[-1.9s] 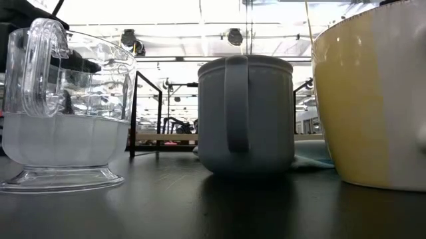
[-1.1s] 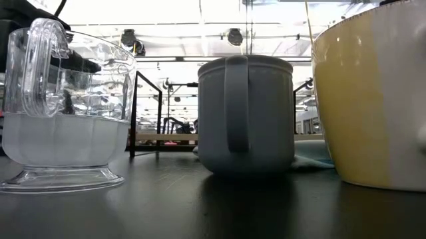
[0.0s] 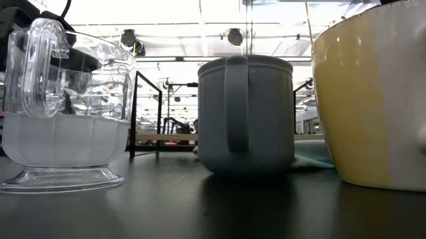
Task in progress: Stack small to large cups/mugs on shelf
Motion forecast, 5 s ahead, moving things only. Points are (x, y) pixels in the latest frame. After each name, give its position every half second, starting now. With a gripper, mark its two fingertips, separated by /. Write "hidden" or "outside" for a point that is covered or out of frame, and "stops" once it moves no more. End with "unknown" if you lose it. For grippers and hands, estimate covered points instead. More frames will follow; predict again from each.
left gripper: (101, 65)/(93, 70) (101, 60)/(90, 70) (101, 55)/(86, 69) (101, 52)/(83, 69) (99, 51)/(82, 69) (99, 51)/(82, 69) (99, 51)/(82, 69) (100, 52)/(82, 69) (102, 53)/(83, 70) (103, 57)/(84, 70) (103, 62)/(86, 71)
right gripper: outside outside outside (329, 6)/(355, 2) (330, 8)/(361, 4) (325, 31)/(367, 22) (321, 46)/(371, 37) (330, 54)/(377, 45) (339, 56)/(379, 46) (347, 57)/(379, 48) (355, 58)/(376, 50)

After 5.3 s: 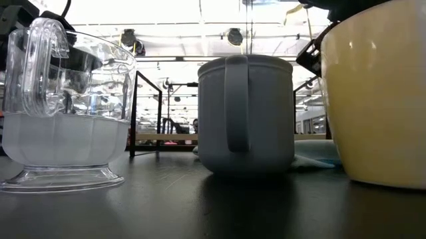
yellow and white mug: (386, 95) (379, 70) (371, 48) (362, 38) (359, 41) (358, 50) (338, 43) (301, 41) (272, 44) (247, 48) (225, 66)
right gripper: (359, 56)/(374, 50) (356, 34)/(370, 28) (353, 16)/(366, 11) outside outside (373, 14)/(382, 16) (359, 10)/(368, 14) (324, 20)/(331, 25) (292, 24)/(300, 29) (265, 28)/(273, 33) (240, 50)/(248, 53)

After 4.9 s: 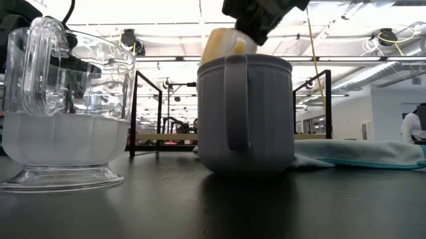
yellow and white mug: (226, 62) (222, 79) (221, 93) (224, 103) (224, 110) stops
left gripper: (102, 70)/(90, 73) (102, 70)/(90, 73) (102, 70)/(90, 73) (102, 70)/(90, 73) (102, 72)/(90, 75) (101, 73)/(90, 77) (101, 74)/(89, 78) (101, 76)/(88, 79) stops
right gripper: (242, 46)/(250, 50) (229, 63)/(237, 66) (225, 75)/(233, 78) (226, 86)/(234, 89) (226, 92)/(234, 95) (225, 95)/(233, 97) (224, 95)/(234, 97) (222, 95)/(235, 98) (220, 94)/(237, 98) stops

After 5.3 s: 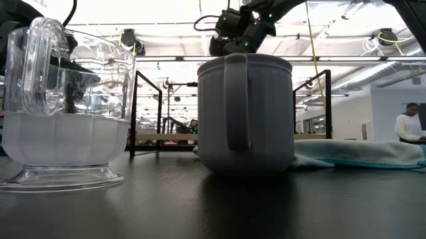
left gripper: (100, 79)/(87, 82) (100, 79)/(87, 82) (101, 77)/(87, 81) (112, 64)/(95, 73) (140, 40)/(115, 56) (168, 16)/(135, 39) (198, 14)/(159, 38) (218, 36)/(180, 52) (226, 53)/(192, 59) (219, 66)/(194, 62) (219, 75)/(195, 70)
right gripper: (218, 89)/(240, 93) (218, 69)/(240, 72) (231, 38)/(254, 40) (260, 14)/(283, 20) (286, 28)/(307, 37) (311, 43)/(331, 55) (328, 48)/(348, 65) (331, 45)/(351, 66) (331, 47)/(351, 69) stops

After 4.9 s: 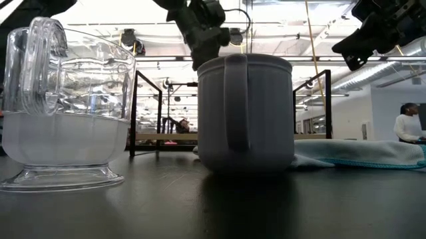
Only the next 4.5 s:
yellow and white mug: (223, 112) (223, 112) (223, 112) (223, 112) (223, 112) (223, 112) (221, 112) (219, 111) (216, 110) (210, 108)
left gripper: (218, 74)/(195, 70) (219, 79)/(196, 74) (220, 81)/(196, 76) (220, 83)/(196, 78) (219, 88)/(199, 85) (218, 93)/(201, 92) (217, 94)/(203, 93) (215, 94)/(204, 93) (212, 94)/(204, 93) (206, 92)/(198, 92)

